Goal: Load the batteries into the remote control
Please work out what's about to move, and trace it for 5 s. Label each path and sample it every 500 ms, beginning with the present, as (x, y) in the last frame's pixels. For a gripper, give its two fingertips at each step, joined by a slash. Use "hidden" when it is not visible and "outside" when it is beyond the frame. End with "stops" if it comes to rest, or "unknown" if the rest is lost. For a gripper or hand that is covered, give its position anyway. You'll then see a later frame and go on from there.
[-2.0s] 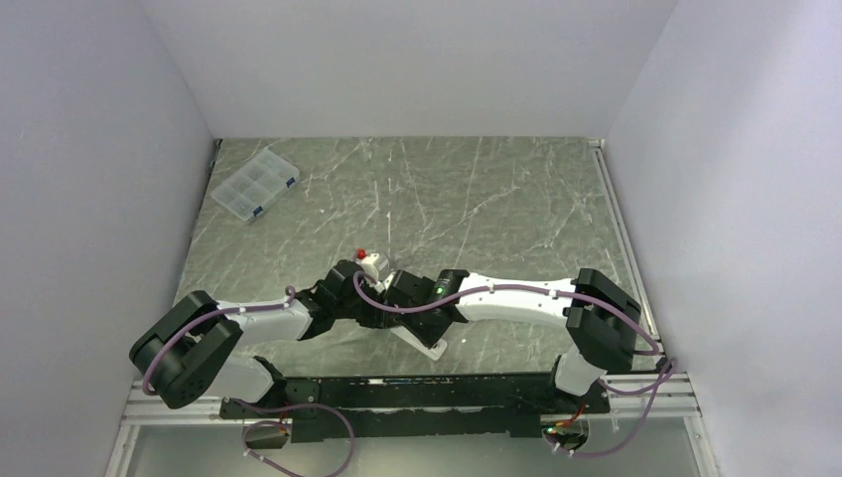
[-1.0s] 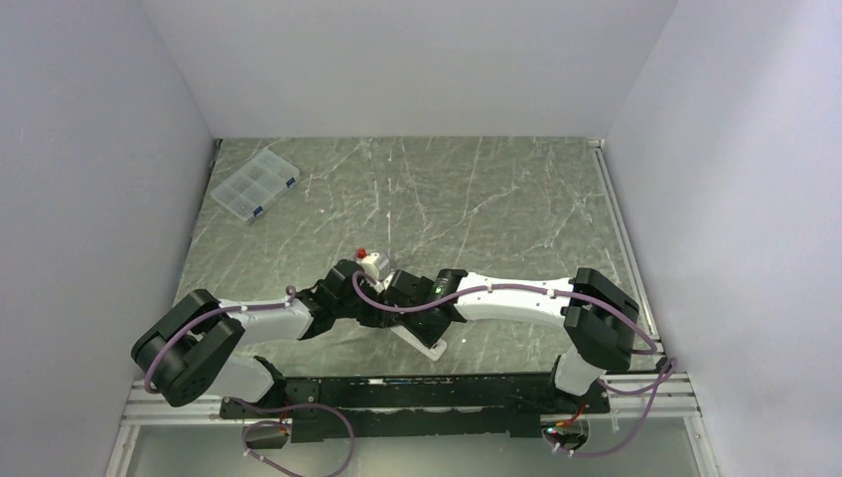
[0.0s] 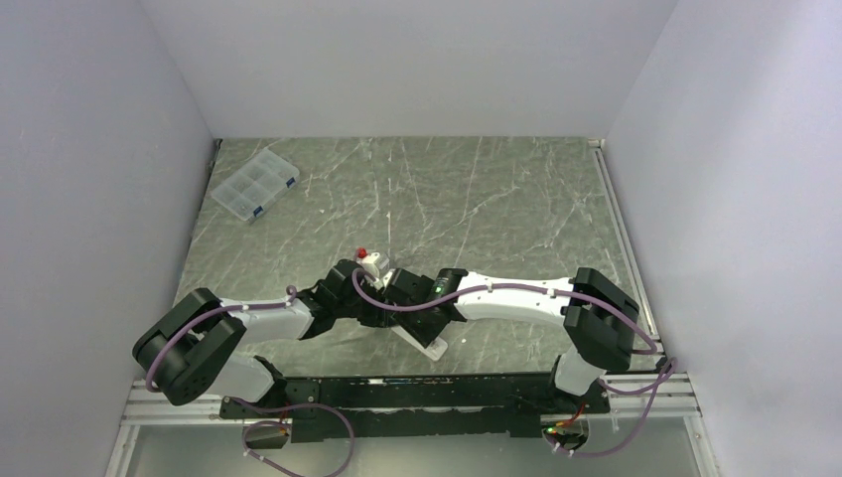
robot's left gripper: (396, 318)/(405, 320) (396, 319)/(405, 320) (396, 319)/(405, 320) (396, 318)/(405, 320) (397, 318)/(405, 319) (397, 318)/(405, 319) (397, 318)/(405, 319) (397, 318)/(405, 319) (394, 317)/(406, 319) (384, 304)/(409, 307) (360, 284)/(394, 286)
robot's right gripper: (422, 340)/(430, 331) (428, 333)/(428, 332) (436, 340)/(436, 340) (432, 340)/(432, 340) (434, 346)/(434, 346) (433, 343)/(433, 343) (427, 334)/(427, 334) (423, 333)/(423, 333) (422, 326)/(427, 322) (425, 312)/(446, 296) (446, 301)/(482, 282)

